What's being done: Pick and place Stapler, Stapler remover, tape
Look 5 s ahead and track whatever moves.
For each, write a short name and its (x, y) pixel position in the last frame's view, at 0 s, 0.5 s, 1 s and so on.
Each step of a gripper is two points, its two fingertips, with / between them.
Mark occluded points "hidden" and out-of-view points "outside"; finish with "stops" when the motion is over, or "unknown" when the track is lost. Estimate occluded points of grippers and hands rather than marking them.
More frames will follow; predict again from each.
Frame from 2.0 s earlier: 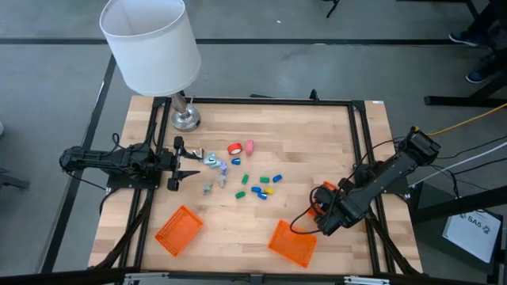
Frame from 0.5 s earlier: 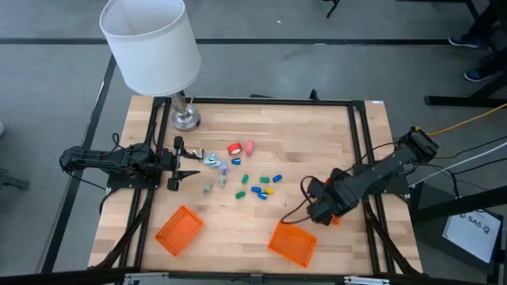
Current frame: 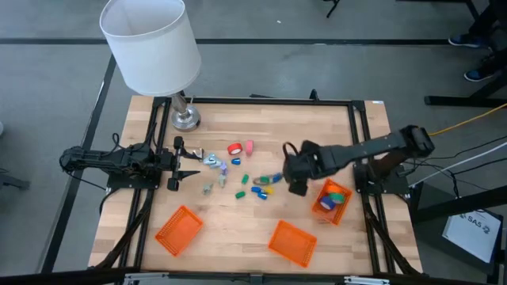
robot's right gripper: (293, 174)/(297, 162) (271, 151)/(274, 140) (272, 150)/(276, 139) (268, 154)/(272, 144) (257, 155)/(259, 144) (254, 147)/(253, 135) (253, 159)/(251, 148) (243, 158)/(240, 147) (234, 151)/(232, 140) (237, 150)/(236, 144) (231, 151)/(230, 146)

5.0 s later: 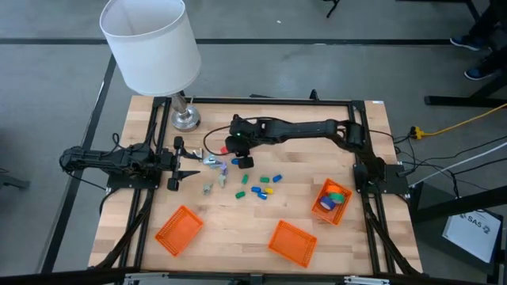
red tape roll: (227, 149) hidden hidden hidden hidden hidden hidden hidden (336, 205) stops
robot's right gripper: (231, 151)/(230, 146) (244, 163)/(244, 157) (287, 177)/(289, 172) (324, 208)/(328, 204) (335, 210)/(339, 206) (334, 210)/(337, 206) (338, 209)/(343, 200) (345, 207)/(350, 197) (306, 182)/(309, 171) (278, 165)/(276, 153) (273, 158)/(273, 146)

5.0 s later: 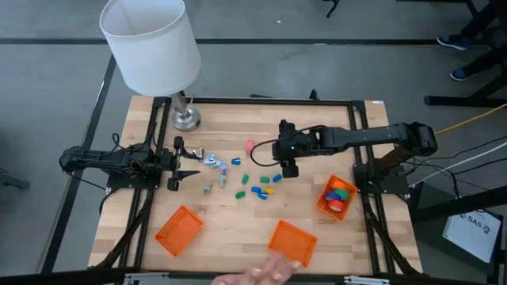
pink tape roll: (250, 147) (250, 147) (250, 147) (250, 147) hidden hidden hidden (292, 178) hidden hidden hidden
robot's right gripper: (273, 158)/(273, 146) (271, 156)/(269, 144) (263, 157)/(258, 147) (258, 151)/(250, 144) (254, 147)/(245, 141) (254, 146)/(250, 143) (264, 156)/(261, 151) (298, 178)/(298, 173) (332, 212)/(333, 208) (336, 211)/(339, 207) (332, 204)/(335, 199)

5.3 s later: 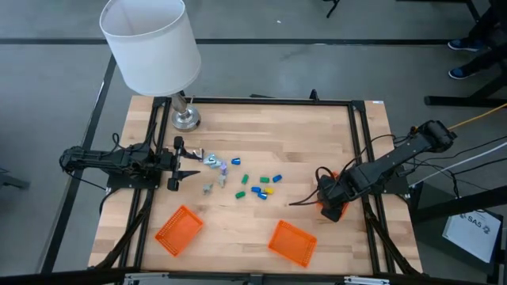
red tape roll: hidden hidden hidden hidden (334, 200) hidden hidden (307, 169) (296, 152) (287, 144) (278, 136)
pink tape roll: hidden hidden hidden hidden (329, 203) (321, 194) (314, 185) (303, 172) (291, 156) (282, 148) (274, 139)
blue tape roll: hidden hidden hidden hidden hidden hidden hidden (308, 162) (297, 146) (288, 139) (279, 131)
orange tape roll: hidden hidden hidden hidden hidden hidden hidden (317, 154) (305, 139) (296, 131) (286, 123)
orange plastic basket: (336, 196) (335, 196) (335, 196) (335, 196) (336, 195) (329, 186) (321, 178) (311, 165) (298, 149) (290, 141) (281, 133)
robot's right gripper: (332, 204)/(334, 199) (332, 205)/(335, 200) (331, 209)/(337, 199) (324, 209)/(329, 198) (344, 216)/(350, 207) (355, 223)/(360, 215) (336, 212)/(341, 206) (315, 184)/(321, 180) (303, 160)/(309, 156) (287, 144)/(292, 138) (285, 145)/(290, 139)

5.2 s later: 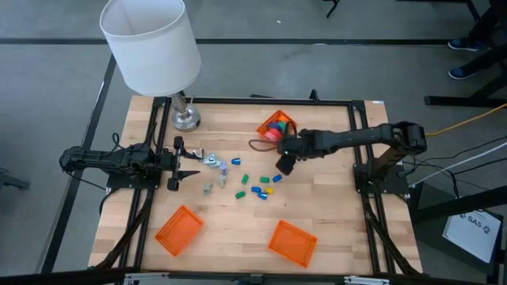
red tape roll: (275, 133) (275, 133) (269, 124) hidden (259, 112) stops
pink tape roll: (270, 136) (270, 136) (263, 125) (254, 113) stops
blue tape roll: (275, 127) (275, 127) (267, 117) (262, 108) stops
green tape roll: (282, 126) (282, 126) (275, 117) hidden hidden hidden (270, 110) stops
orange tape roll: (283, 120) (283, 120) (276, 112) hidden (275, 108) stops
orange plastic basket: (277, 130) (277, 130) (269, 120) (262, 111) stops
orange plastic basket: (292, 243) (292, 243) (292, 243) (292, 243) (292, 243) (292, 243) (292, 243) (292, 243) (292, 243) (295, 235) (300, 222)
robot's right gripper: (284, 155)/(289, 148) (279, 152)/(284, 146) (271, 133)/(276, 127) (256, 121)/(261, 115) (252, 131)/(256, 124) (261, 168)/(261, 159) (267, 187)/(267, 178) (273, 213)/(273, 206) (284, 234)/(284, 233) (295, 232)/(295, 231) (305, 199)/(305, 198)

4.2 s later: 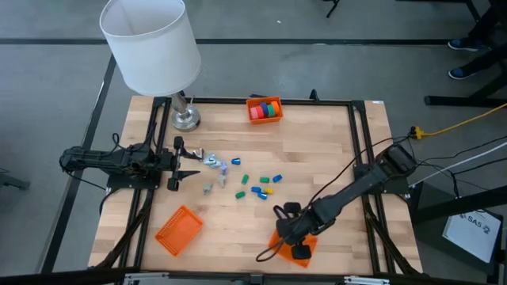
orange plastic basket: (292, 243) (297, 230) (302, 217) (307, 204) (307, 202) (307, 199) (307, 193) (306, 180) (306, 170) stops
robot's right gripper: (287, 236)/(287, 236) (300, 223)/(300, 222) (307, 187)/(307, 186) (307, 171)/(308, 170) (298, 209)/(298, 208) (298, 202)/(298, 201) (302, 177)/(302, 175) (301, 159)/(301, 158) (295, 159)/(294, 153) (284, 172)/(281, 163) (280, 182)/(276, 174)

